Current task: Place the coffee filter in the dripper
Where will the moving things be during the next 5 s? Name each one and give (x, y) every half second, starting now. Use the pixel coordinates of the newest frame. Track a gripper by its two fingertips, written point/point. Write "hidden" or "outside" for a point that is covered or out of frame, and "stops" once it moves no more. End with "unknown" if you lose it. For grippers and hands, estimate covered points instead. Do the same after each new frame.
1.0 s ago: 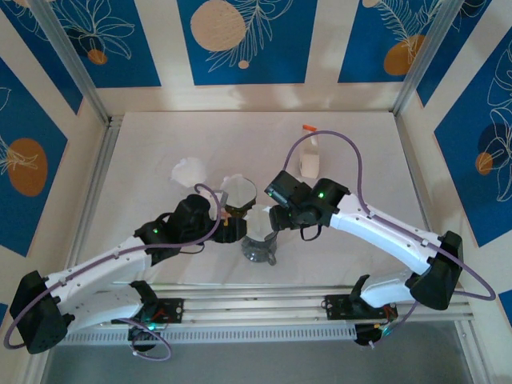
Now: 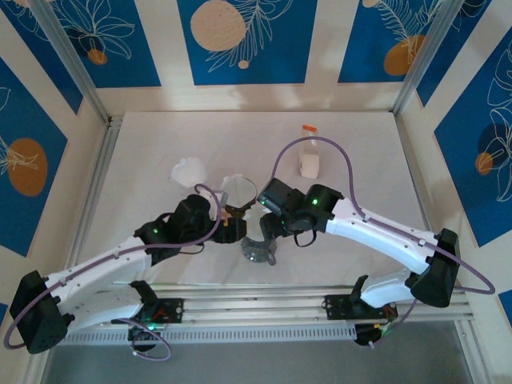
clear dripper with white filter: (192, 186) (192, 186) (192, 186) (192, 186) (192, 186) (192, 186) (192, 186) (202, 186) (206, 186) stops
robot's left gripper: (228, 223)/(245, 225) (223, 218)/(246, 220) (211, 204)/(236, 208) (146, 183)/(172, 175) (161, 214)/(167, 206) (172, 200)/(172, 200) (181, 195)/(181, 195) (197, 192)/(197, 192) (187, 191)/(187, 191) (136, 190)/(154, 172) (131, 189)/(160, 182)
robot's right gripper: (269, 228)/(287, 222) (270, 227)/(288, 222) (271, 207)/(294, 201) (288, 204)/(310, 200) (293, 206)/(315, 203) (293, 206)/(314, 203) (295, 206)/(316, 203) (297, 207)/(317, 204) (297, 207)/(318, 205) (298, 198)/(328, 195) (302, 192)/(332, 190)

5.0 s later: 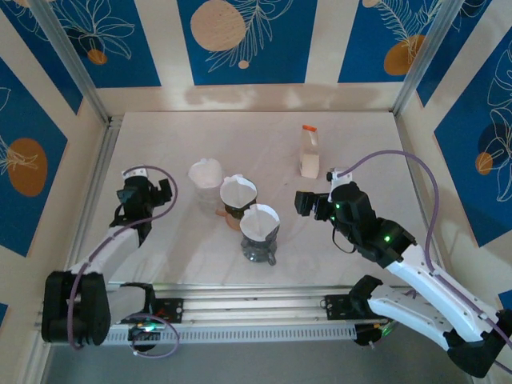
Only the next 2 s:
robot's left gripper: (132, 189)/(160, 182) (142, 189)/(170, 186) (144, 187)/(172, 185) stops
robot's right gripper: (302, 192)/(333, 190) (305, 191)/(336, 191) (323, 185)/(351, 193) (326, 184)/(354, 184) (327, 179)/(353, 180)

